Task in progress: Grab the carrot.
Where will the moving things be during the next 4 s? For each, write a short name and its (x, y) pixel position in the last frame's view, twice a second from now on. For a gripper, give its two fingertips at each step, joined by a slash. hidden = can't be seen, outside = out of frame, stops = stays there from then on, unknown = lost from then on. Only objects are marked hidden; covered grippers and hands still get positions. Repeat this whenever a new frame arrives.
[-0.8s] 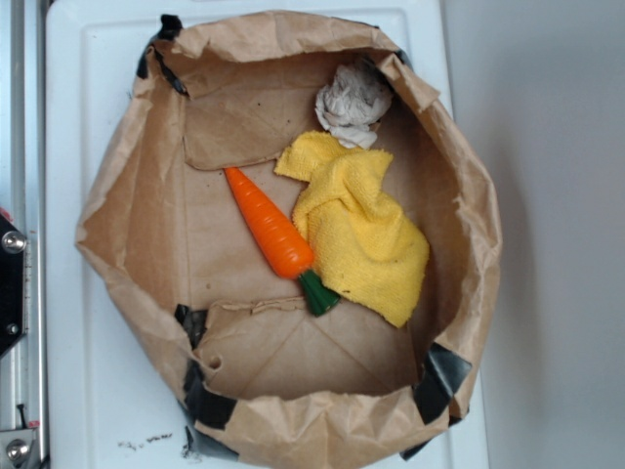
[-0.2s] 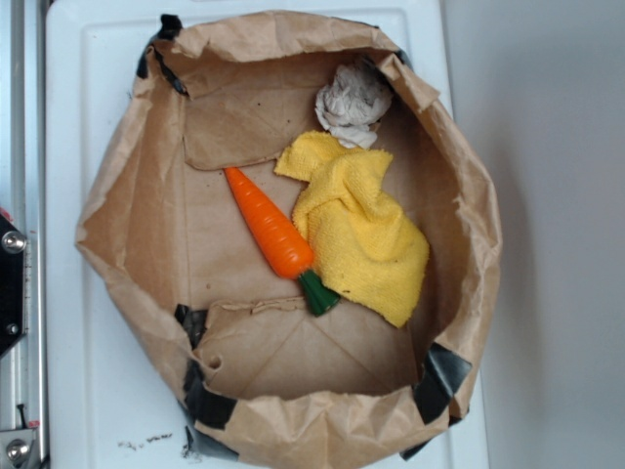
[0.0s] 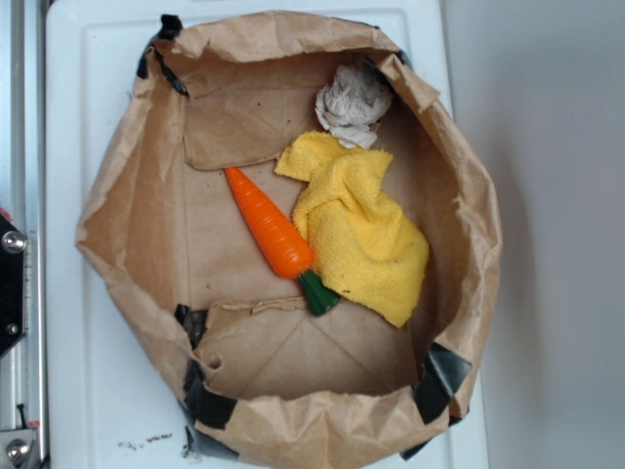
black robot gripper: outside outside (163, 283)/(233, 130) (245, 273)/(318, 127) (242, 276)/(314, 135) (238, 285)/(302, 161) (257, 295)/(308, 186) (260, 285)/(300, 194) (264, 273)/(293, 209)

